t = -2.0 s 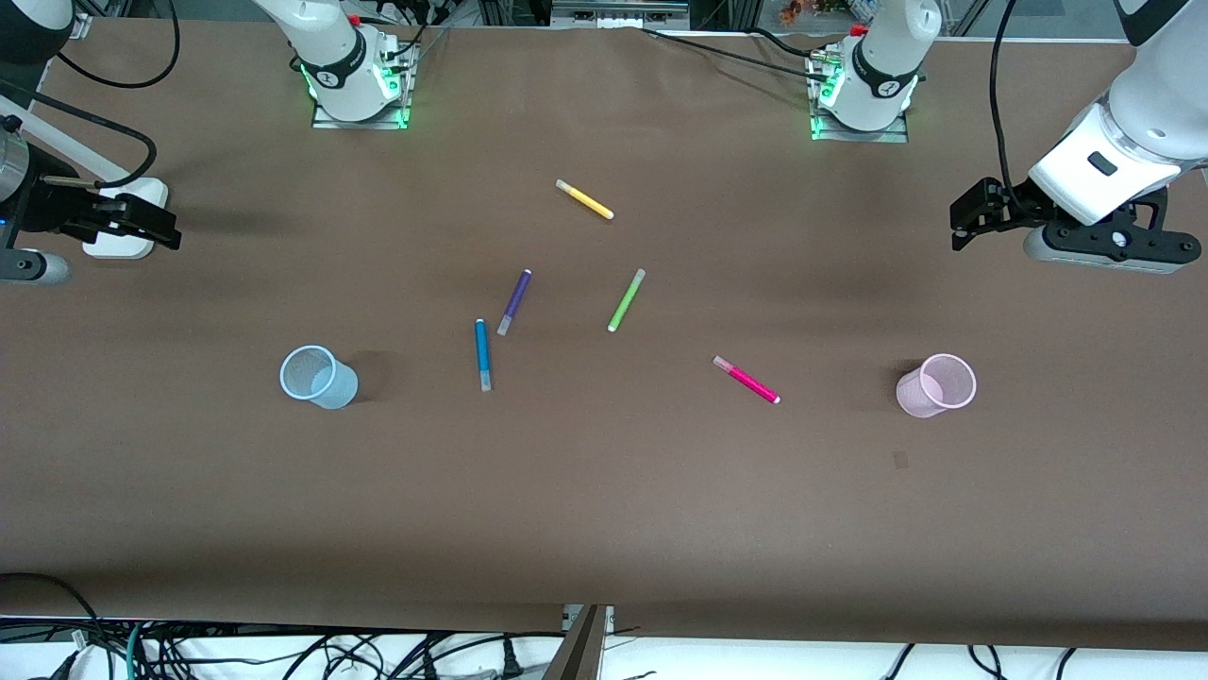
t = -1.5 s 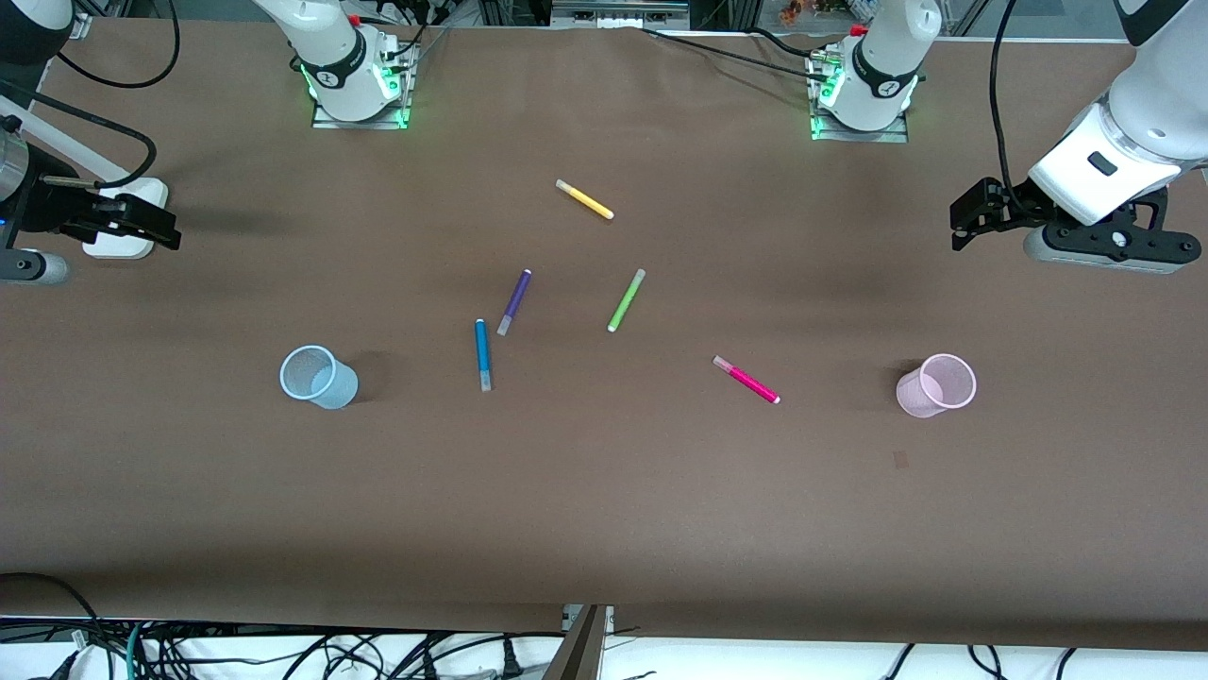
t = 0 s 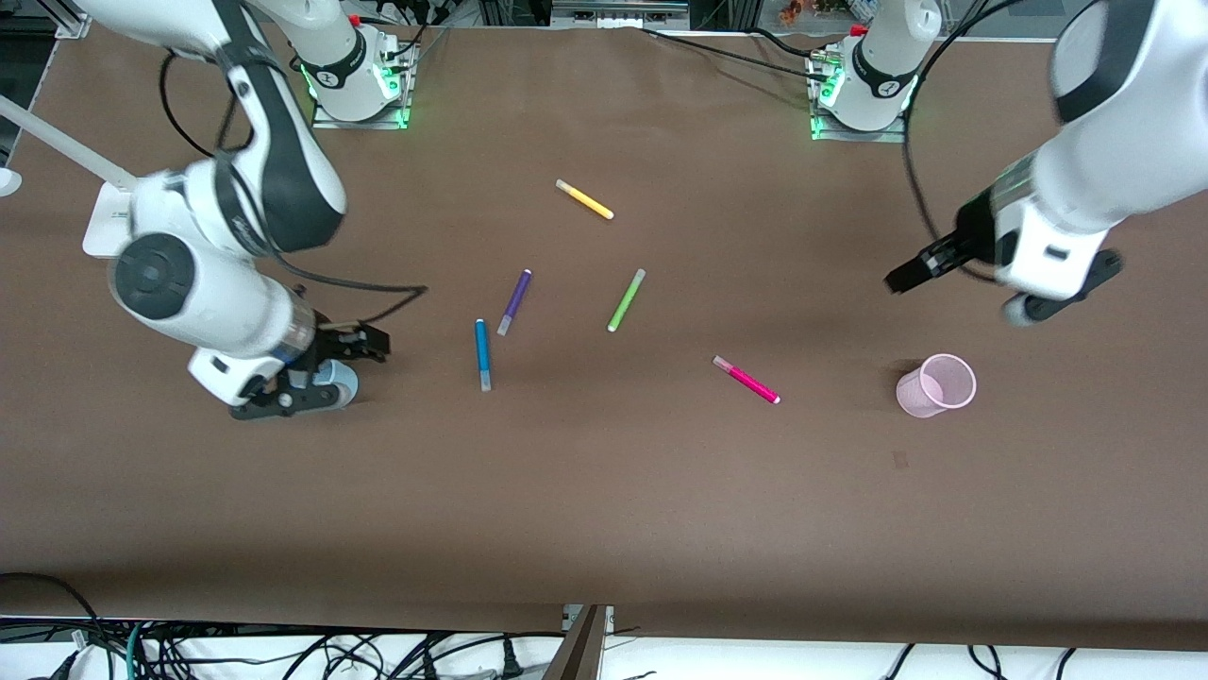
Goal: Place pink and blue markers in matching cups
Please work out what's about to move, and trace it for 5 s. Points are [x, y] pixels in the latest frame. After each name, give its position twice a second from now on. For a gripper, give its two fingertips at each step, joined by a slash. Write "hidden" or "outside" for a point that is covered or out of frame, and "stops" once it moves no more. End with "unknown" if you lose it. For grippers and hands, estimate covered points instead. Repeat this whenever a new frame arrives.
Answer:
blue marker: [483, 353] [483, 353] [483, 353] [483, 353] [483, 353] [473, 360] [441, 372] [365, 380] [337, 391] [325, 387] [319, 376]
pink marker: [748, 380] [748, 380] [748, 380] [748, 380] [748, 380] [748, 380] [748, 380] [753, 384] [773, 380] [828, 355] [901, 357]
robot's left gripper: [888, 285]/[941, 253] [779, 358]/[820, 321] [754, 387]/[786, 348] [720, 392]/[748, 354] [721, 393]/[750, 358] [720, 394]/[747, 362] [736, 388]/[744, 378] [743, 391]/[749, 383] [766, 390]/[772, 383] [824, 352]/[834, 347] [913, 356]/[924, 357]
robot's right gripper: [318, 367]/[379, 358] [405, 398]/[460, 391] [446, 405]/[496, 399] [458, 392]/[507, 385] [462, 388]/[505, 381] [480, 387]/[488, 386] [443, 413]/[452, 409] [384, 410]/[392, 403] [352, 404]/[357, 395] [340, 394]/[342, 384] [343, 382]/[344, 372]

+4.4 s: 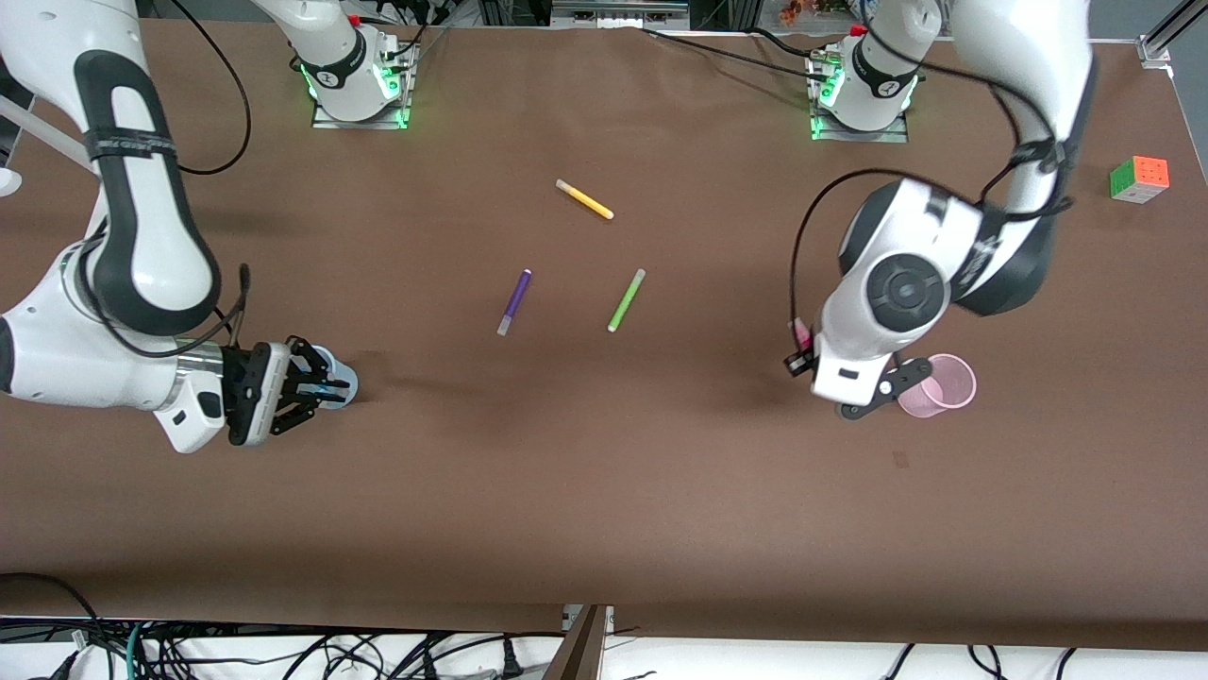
pink marker: [815, 355] [889, 356] [949, 380] [953, 402] [940, 401] [941, 396] [938, 394] stops
robot's left gripper: [810, 357]/[819, 352] [904, 356]/[916, 355] [937, 365]/[949, 369] [970, 396]/[980, 405] [939, 390]/[945, 401] [936, 388]/[940, 398] [935, 385]/[940, 399] [936, 374]/[950, 411] [974, 373]/[1002, 428] [1001, 313]/[1054, 358] [979, 254]/[1053, 264]
robot's right gripper: [341, 396]/[344, 386] [344, 384]/[346, 374] [325, 376]/[326, 359] [306, 395]/[322, 346] [285, 387]/[332, 364] [237, 340]/[297, 334] [154, 284]/[229, 281] [104, 241]/[182, 242] stops

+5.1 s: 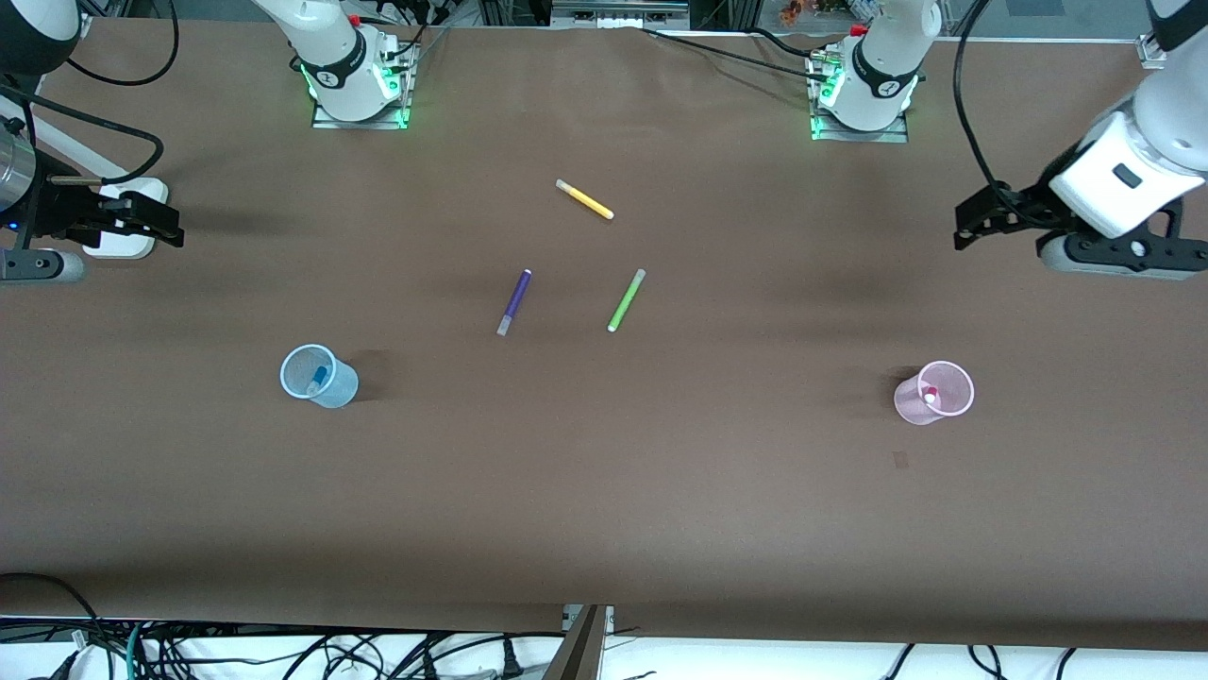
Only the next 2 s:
robot's left gripper: [962, 244]/[1037, 251] [951, 235]/[1026, 239] stops

